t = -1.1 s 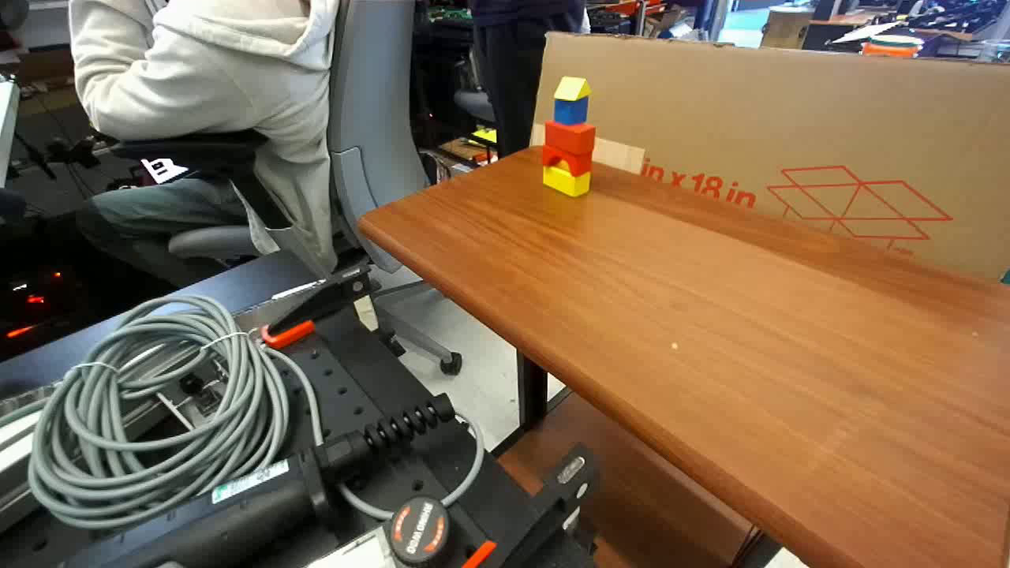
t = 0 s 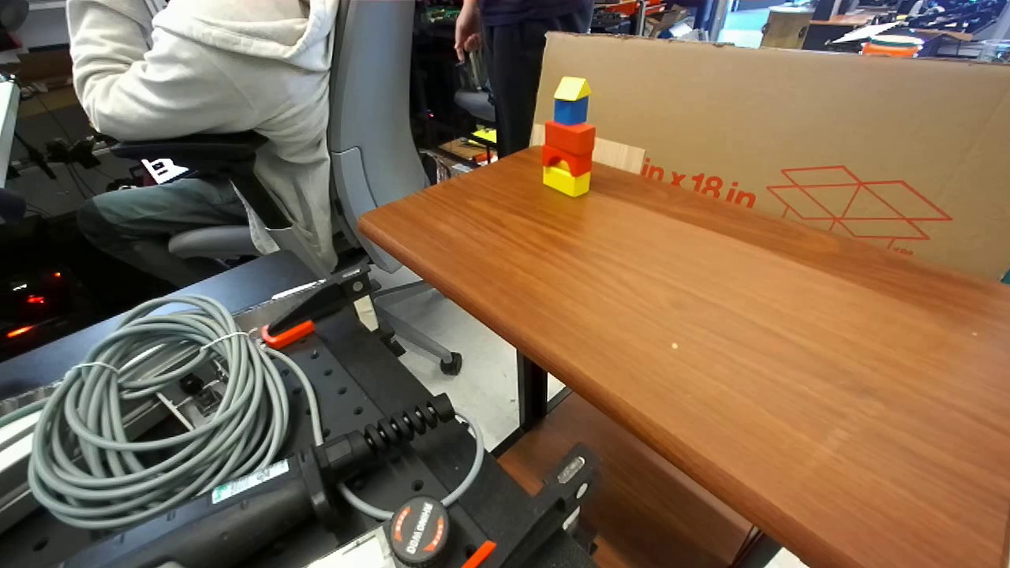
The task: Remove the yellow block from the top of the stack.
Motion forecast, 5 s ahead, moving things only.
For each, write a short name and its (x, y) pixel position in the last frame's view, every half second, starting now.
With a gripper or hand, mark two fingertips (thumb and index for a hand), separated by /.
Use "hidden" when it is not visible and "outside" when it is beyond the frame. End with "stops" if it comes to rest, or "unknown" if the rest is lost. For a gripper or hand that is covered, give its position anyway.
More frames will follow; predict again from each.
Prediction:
black two-finger gripper: outside outside outside outside outside outside outside (520, 55)/(590, 66) (526, 73)/(592, 84) (533, 81)/(596, 90) (553, 81)/(591, 86)

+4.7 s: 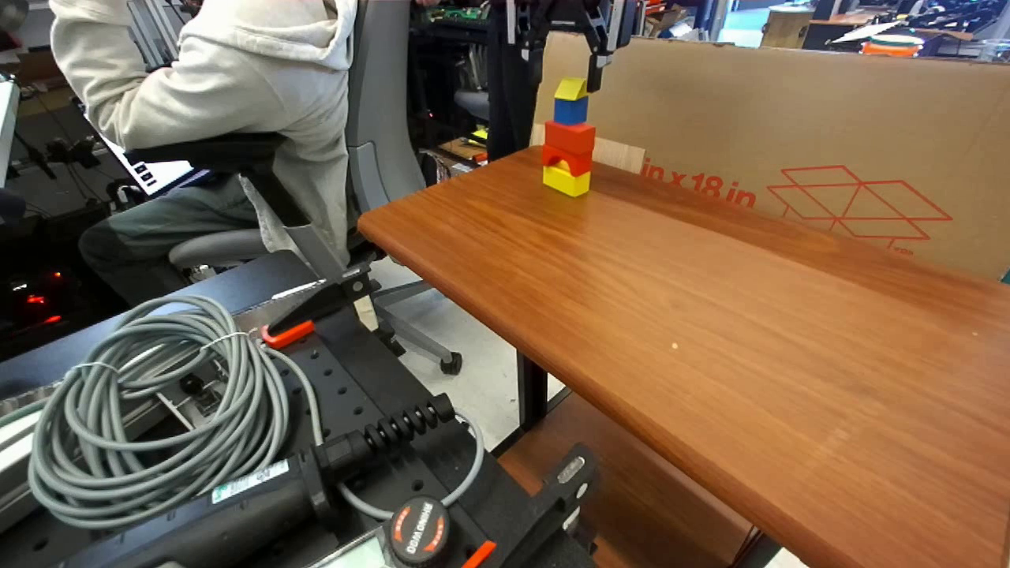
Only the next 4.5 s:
yellow triangular block: (573, 88) (576, 85) (588, 55) (613, 87) (643, 144) (670, 201) (663, 232) (658, 254) stops
black two-finger gripper: (537, 82)/(593, 90) (562, 81)/(590, 84) (576, 50)/(604, 52) (601, 80)/(631, 86) (631, 134)/(663, 145) (659, 188)/(692, 205) (654, 218)/(684, 236) (645, 233)/(680, 254) (638, 183)/(699, 214) (642, 118)/(726, 151)
human hand: outside outside outside outside outside outside outside outside (445, 83)/(454, 84) (466, 88)/(473, 90)

